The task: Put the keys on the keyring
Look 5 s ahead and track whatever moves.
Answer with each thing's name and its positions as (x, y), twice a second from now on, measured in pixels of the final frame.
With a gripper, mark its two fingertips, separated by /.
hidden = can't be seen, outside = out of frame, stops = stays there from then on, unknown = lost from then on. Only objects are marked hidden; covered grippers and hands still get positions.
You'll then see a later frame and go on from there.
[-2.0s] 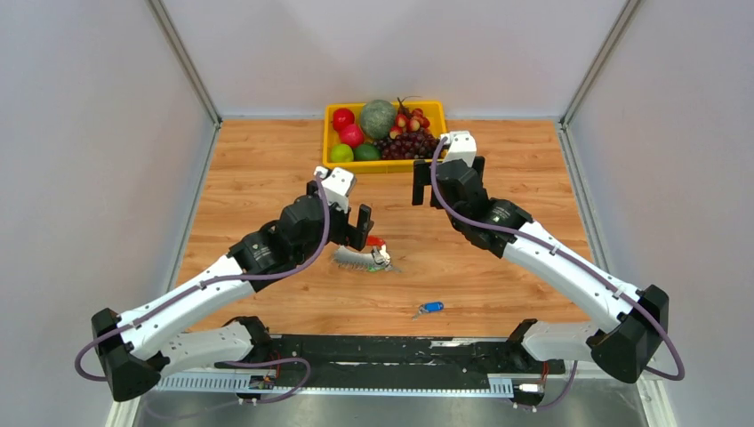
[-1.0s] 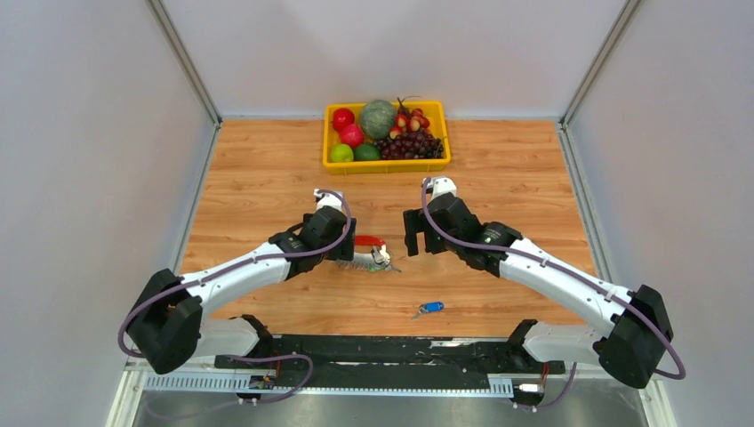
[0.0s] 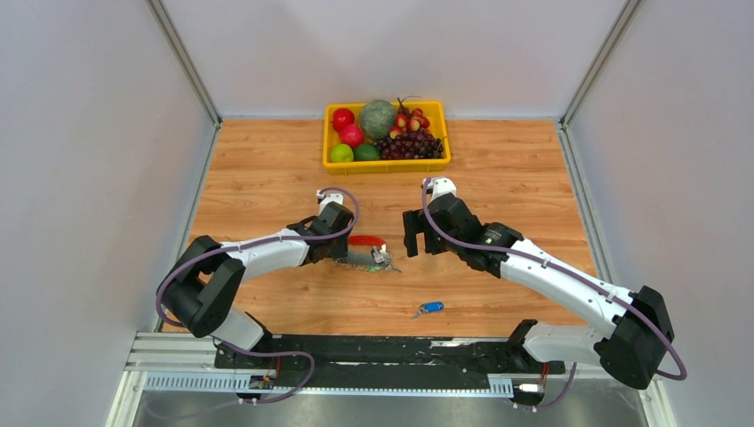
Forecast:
metal keyring with red handle: (365, 255) (364, 254) (363, 254) (363, 254) (363, 254) (363, 254) (340, 279) (335, 277) (343, 262) (354, 240) (357, 232)
robot's left gripper: (332, 247)/(343, 247) (334, 247)/(335, 247) (331, 246)/(333, 246) (326, 247)/(338, 247) (329, 250)/(338, 250) (333, 248)/(335, 248) (334, 246)/(334, 246) (339, 237)/(339, 237) (348, 233)/(348, 233) (347, 225)/(347, 225) (348, 215)/(348, 215)
robot's right gripper: (406, 242)/(438, 233) (405, 243)/(437, 234) (404, 243)/(436, 234) (404, 243)/(436, 234) (405, 245)/(438, 236) (406, 245)/(438, 235) (405, 244)/(438, 235) (398, 250)/(428, 238) (378, 274)/(400, 249) (368, 262)/(385, 238) (362, 247)/(374, 227)

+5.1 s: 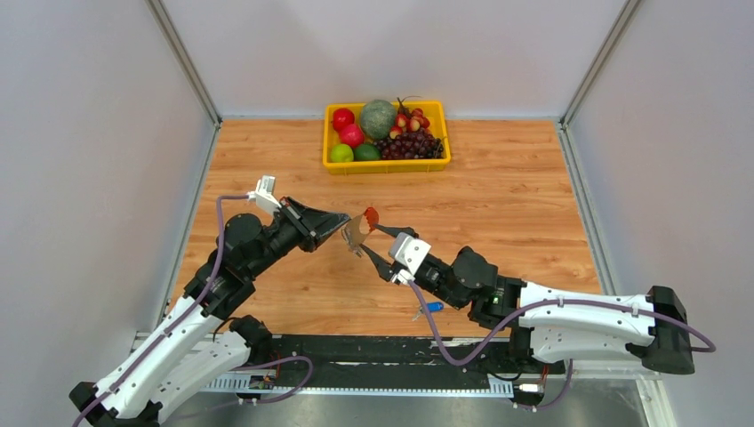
metal keyring with red handle: (358, 230) (355, 234) (357, 227) (358, 233) (352, 246) (353, 241) (356, 238) (367, 244) (384, 267) (384, 288) (367, 310)
robot's left gripper: (347, 215)/(347, 215) (347, 208)/(347, 208) (345, 209)/(345, 209) (345, 214)/(345, 214) (346, 213)/(346, 213) (345, 213)/(345, 213) (346, 214)/(344, 209) (350, 225)/(351, 220) (366, 233)/(371, 233) (354, 253)/(357, 266) (353, 264)/(352, 285)
robot's right gripper: (360, 244)/(372, 225) (352, 236)/(360, 224) (352, 230)/(358, 221) (349, 227)/(354, 219) (347, 222)/(351, 217) (349, 217)/(349, 217) (351, 217)/(351, 217) (375, 213)/(375, 213) (386, 245)/(386, 245) (387, 268)/(387, 268) (372, 287)/(372, 287)

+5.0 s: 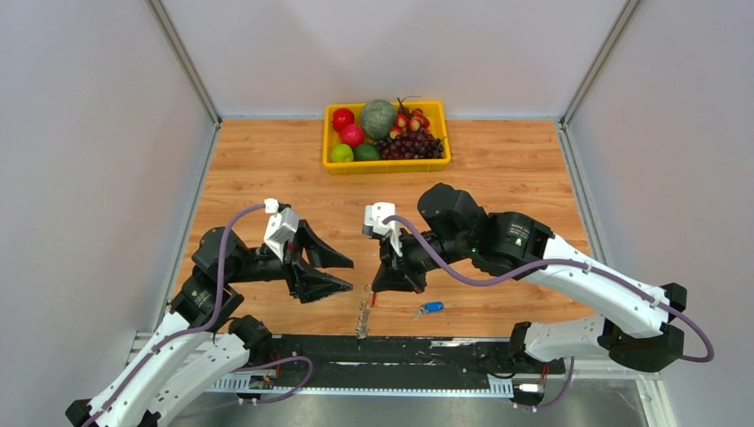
metal keyring with red handle: (366, 311) (368, 307) (366, 311) (353, 296) (358, 280) (358, 286) (358, 293) (362, 296) (368, 297) (384, 288) (383, 275)
robot's left gripper: (353, 263)/(352, 284) (356, 271)/(354, 287) (355, 279)/(355, 279) (353, 269)/(353, 269) (353, 261)/(353, 261) (349, 262)/(349, 262) (349, 264)/(349, 264) (348, 264)/(348, 264) (347, 251)/(348, 273) (353, 245)/(356, 266) (355, 239)/(360, 260)
robot's right gripper: (373, 287)/(373, 287) (359, 280)/(359, 280) (357, 278)/(357, 278) (355, 271)/(356, 269) (368, 273)/(369, 254) (362, 272)/(363, 253) (352, 273)/(353, 256) (352, 267)/(352, 267) (368, 272)/(368, 272) (389, 274)/(389, 274) (382, 259)/(382, 259)

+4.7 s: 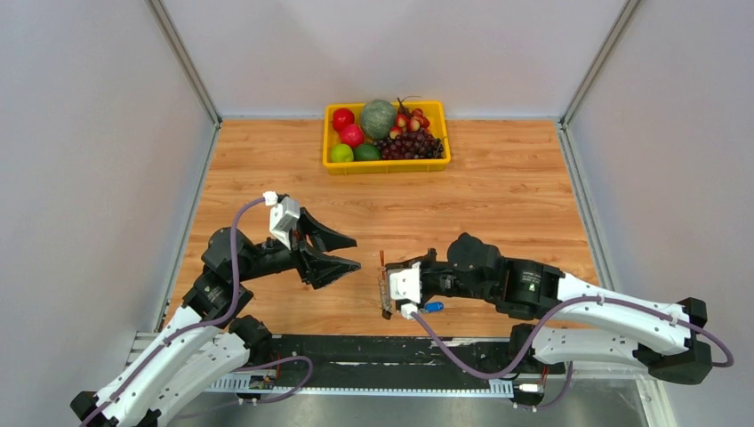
metal keyring with red handle: (384, 287) (382, 268) (390, 246) (419, 239) (443, 232) (456, 226) stops
robot's left gripper: (356, 242)/(360, 263) (355, 238)/(360, 259) (362, 236)/(368, 255) (378, 269)/(384, 280) (396, 292)/(407, 303) (407, 313)/(422, 313) (426, 316)/(439, 311) (423, 316)/(432, 312) (425, 309)/(432, 305) stops
robot's right gripper: (386, 269)/(386, 269) (384, 257)/(384, 257) (403, 220)/(403, 220) (454, 200)/(454, 200) (450, 209)/(450, 209) (469, 203)/(469, 203) (470, 205)/(470, 205) (477, 203)/(477, 203) stops

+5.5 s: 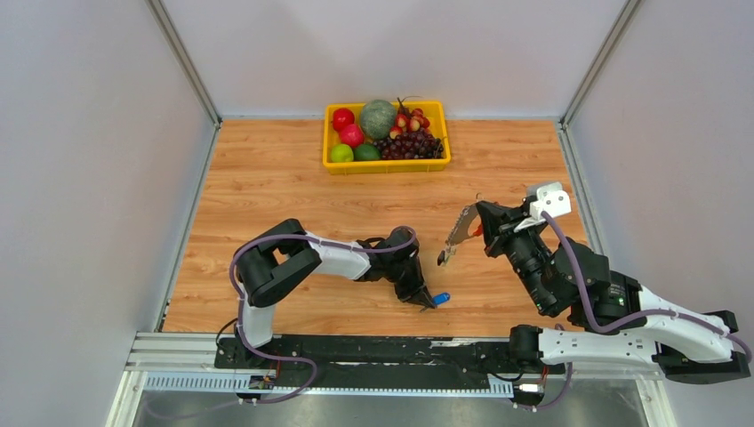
metal keyring with red handle: (461, 230) (459, 230) (447, 235) (430, 257) (409, 285) (393, 308) (374, 327) (369, 332) (354, 336) (348, 333) (346, 331)
key with blue tag: (437, 301) (431, 290) (412, 271) (392, 251) (378, 241) (375, 252) (361, 282) (350, 307) (347, 312) (343, 316) (339, 319)
robot's left gripper: (434, 305)/(434, 305) (429, 294)/(429, 294) (413, 270)/(413, 270) (384, 247)/(384, 247) (376, 234)/(376, 234) (372, 245)/(372, 245) (358, 276)/(358, 276) (347, 299)/(347, 299) (343, 304)/(343, 304) (340, 309)/(340, 309) (336, 310)/(336, 310)
robot's right gripper: (478, 203)/(478, 203) (473, 206)/(473, 206) (458, 213)/(458, 213) (436, 238)/(436, 238) (416, 266)/(416, 266) (398, 292)/(398, 292) (381, 314)/(381, 314) (365, 320)/(365, 320) (354, 322)/(354, 322) (348, 314)/(348, 314) (346, 312)/(346, 312)

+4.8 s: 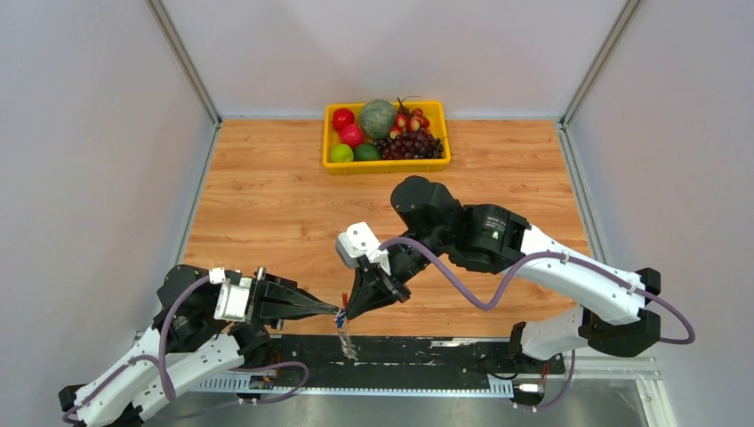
metal keyring with red handle: (345, 331) (346, 331) (350, 327) (352, 326) (353, 318) (349, 308) (346, 297) (356, 286) (358, 282) (362, 279) (364, 277)
key with blue tag: (341, 318) (338, 320) (338, 314) (338, 313) (338, 310) (338, 295) (338, 281) (348, 269) (353, 266) (358, 263) (360, 261)
robot's left gripper: (337, 310)/(337, 310) (336, 309)/(336, 309) (337, 306)/(337, 306) (336, 307)/(336, 307) (336, 307)/(336, 307) (336, 296)/(336, 296) (333, 275)/(333, 275) (339, 265)/(339, 269) (334, 247)/(338, 267) (335, 233)/(338, 257) (348, 234)/(349, 258)
robot's right gripper: (347, 314)/(347, 314) (346, 312)/(346, 312) (345, 310)/(345, 310) (346, 304)/(346, 304) (346, 302)/(346, 302) (347, 290)/(347, 290) (348, 272)/(348, 272) (353, 257)/(353, 257) (360, 252)/(360, 252) (367, 251)/(367, 251) (368, 246)/(368, 246)

